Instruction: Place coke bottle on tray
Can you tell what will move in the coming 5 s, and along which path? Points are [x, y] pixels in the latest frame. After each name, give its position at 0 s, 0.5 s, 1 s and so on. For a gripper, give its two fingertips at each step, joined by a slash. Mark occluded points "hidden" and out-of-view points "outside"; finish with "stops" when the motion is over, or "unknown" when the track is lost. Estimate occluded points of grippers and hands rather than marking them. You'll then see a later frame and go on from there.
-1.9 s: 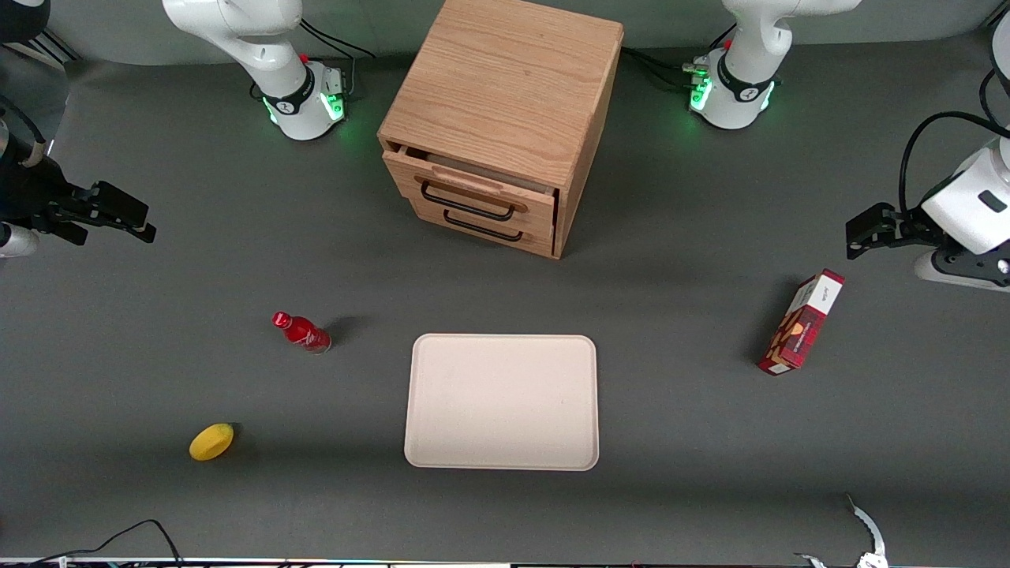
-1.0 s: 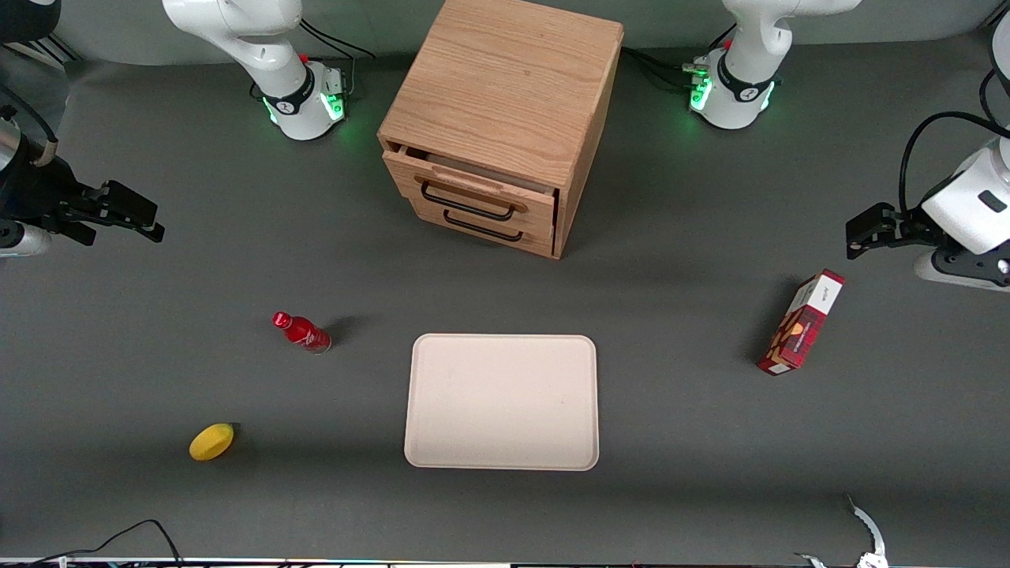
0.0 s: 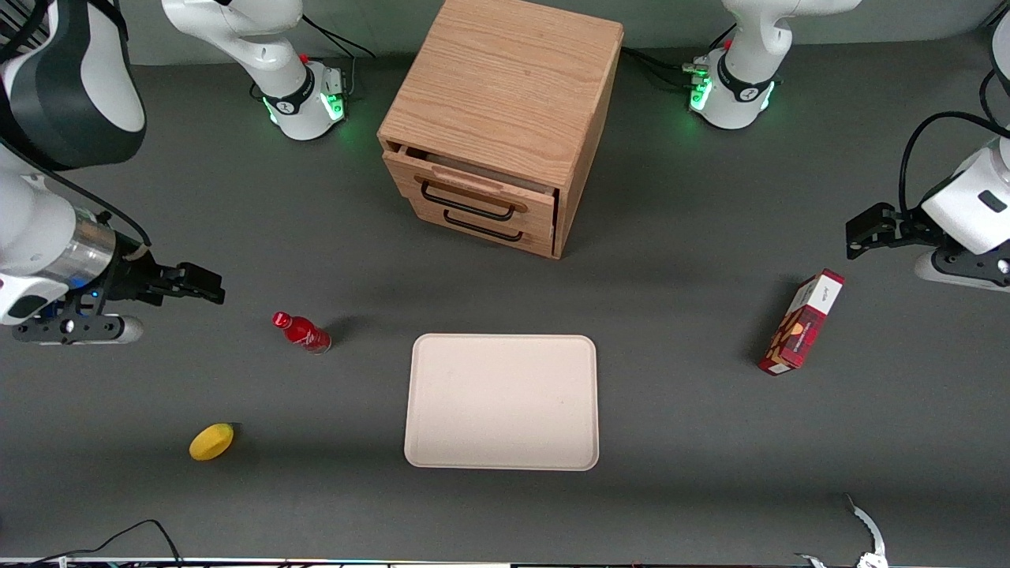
red coke bottle: [303, 333] [303, 333] [303, 333] [303, 333] [303, 333] [302, 333] [297, 331] [281, 324] [236, 300] [255, 302] [347, 332]
gripper: [164, 299]/[221, 298] [186, 321]/[239, 321] [219, 341]/[268, 340] [245, 335]/[291, 333] [255, 323]/[299, 320] [265, 321]/[292, 319] [272, 320]/[288, 319] [251, 309]/[267, 309] [190, 274]/[211, 275] [206, 284]/[227, 283] [326, 307]/[345, 306]

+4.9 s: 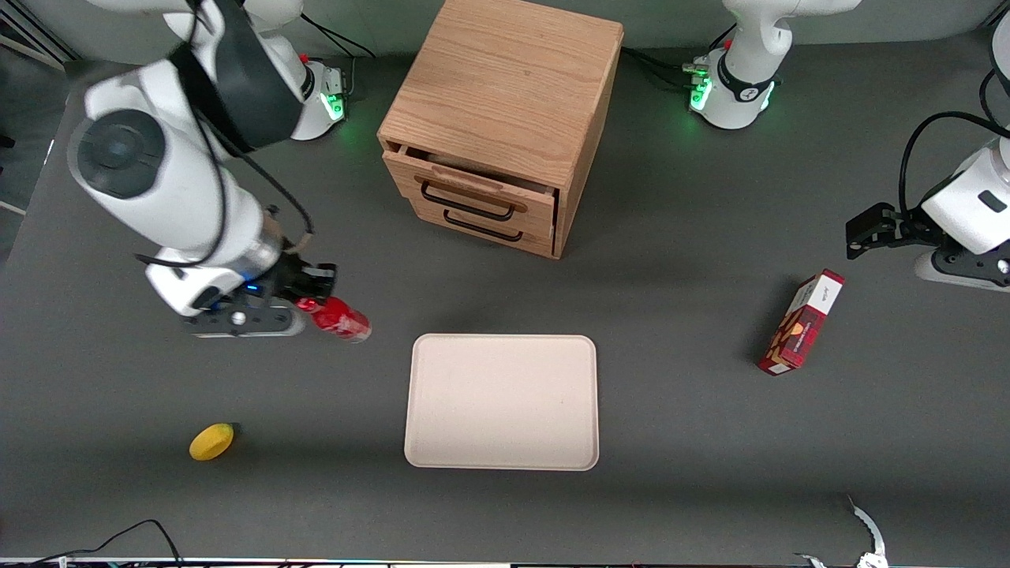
red coke bottle: [336, 317] [378, 376] [412, 418] [427, 434] [431, 437] [435, 433] stops
gripper: [303, 300]/[323, 299] [360, 357]/[379, 357] [395, 407]/[413, 408] [404, 417]/[421, 417] [409, 417]/[426, 417] [415, 412]/[432, 413] [410, 409]/[437, 410] [394, 408]/[444, 411] [385, 409]/[436, 412] [345, 390]/[400, 396] [252, 345]/[312, 349]

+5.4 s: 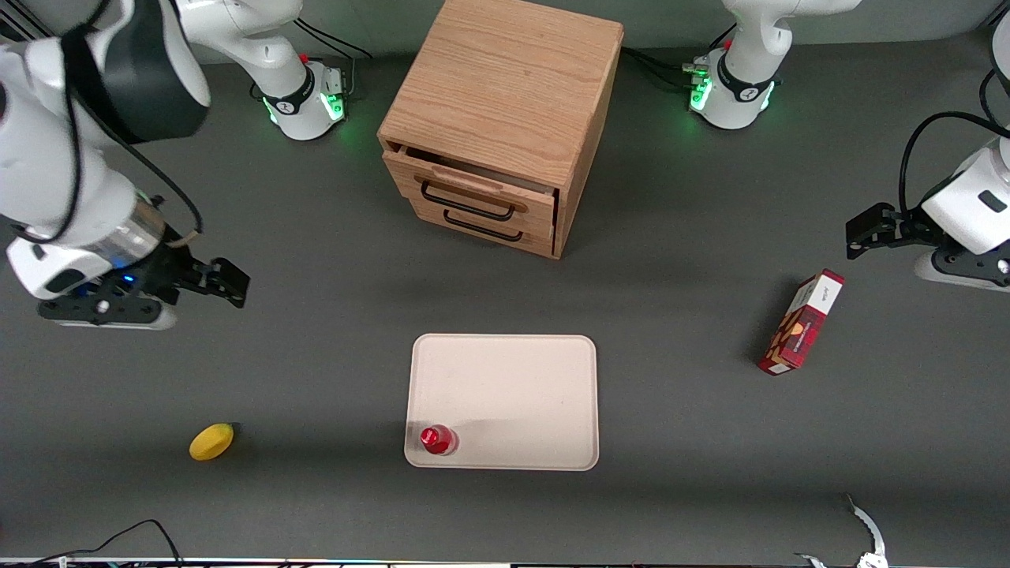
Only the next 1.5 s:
gripper: [180, 300]/[242, 303] [114, 267]/[177, 269] [81, 255]/[147, 258] [92, 256]/[152, 258]

